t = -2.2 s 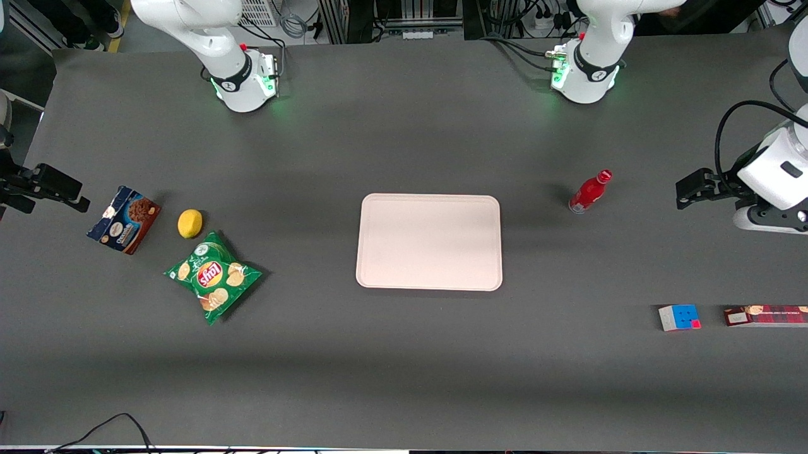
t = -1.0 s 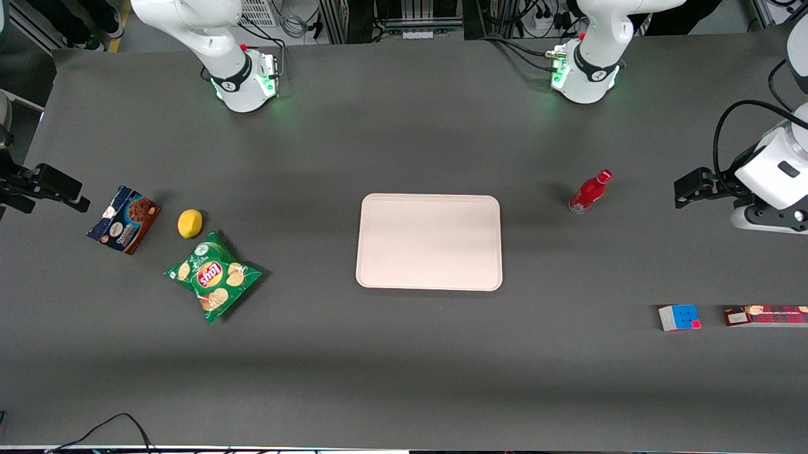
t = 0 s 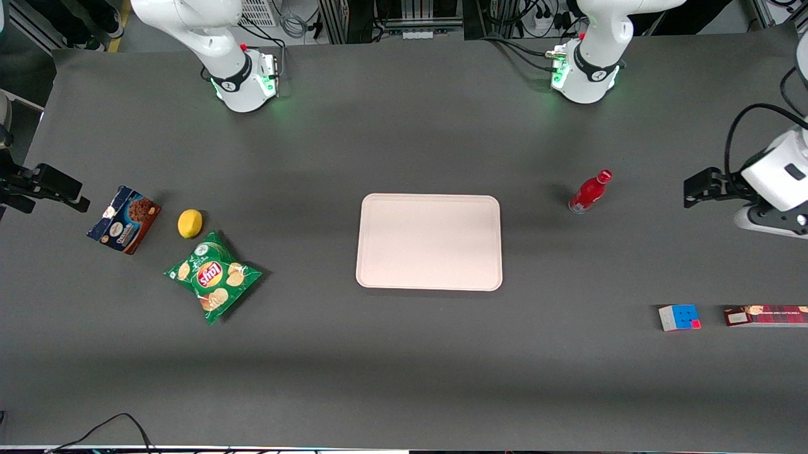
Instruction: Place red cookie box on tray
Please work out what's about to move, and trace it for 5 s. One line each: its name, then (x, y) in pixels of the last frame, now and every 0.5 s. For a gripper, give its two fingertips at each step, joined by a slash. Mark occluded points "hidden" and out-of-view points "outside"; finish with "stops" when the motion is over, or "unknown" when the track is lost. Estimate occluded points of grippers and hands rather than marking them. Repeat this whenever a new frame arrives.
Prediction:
gripper: (685, 203)/(739, 211) (739, 213)/(790, 240) (783, 235)/outside (803, 251)/outside (803, 249)/outside outside outside (806, 283)/outside (795, 290)/outside (788, 294)/(803, 331) (786, 298)/(800, 330)

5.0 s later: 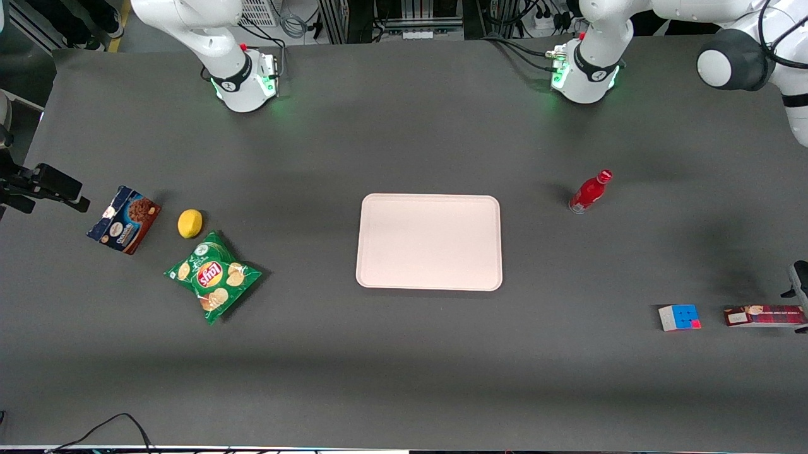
red cookie box: (769, 315) (769, 316) (777, 312) (799, 300) (799, 270) (758, 263) (672, 250) (560, 236) (508, 231) (497, 228) (486, 232)
gripper: (786, 297)/(801, 331) (786, 308)/(792, 323) (790, 316)/(796, 331) outside outside (770, 247)/(786, 264) (666, 250)/(684, 260) (540, 234)/(559, 236) (497, 227)/(513, 229) (489, 228)/(504, 229) (477, 232)/(491, 232)

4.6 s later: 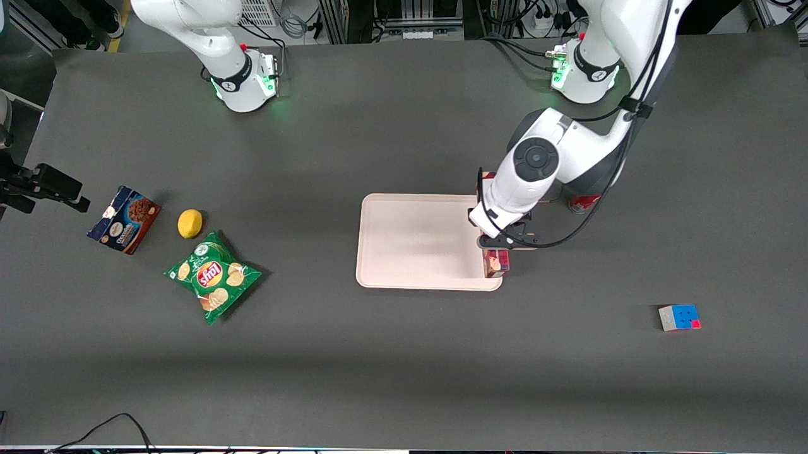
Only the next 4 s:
red cookie box: (494, 226) (484, 234) stops
gripper: (484, 227)/(499, 227) (476, 236)/(490, 236) (475, 240)/(488, 240) (466, 239)/(498, 240) (466, 242)/(500, 242) (501, 217)/(547, 220) (614, 201)/(670, 210) (633, 190)/(688, 197) (659, 194)/(715, 197)

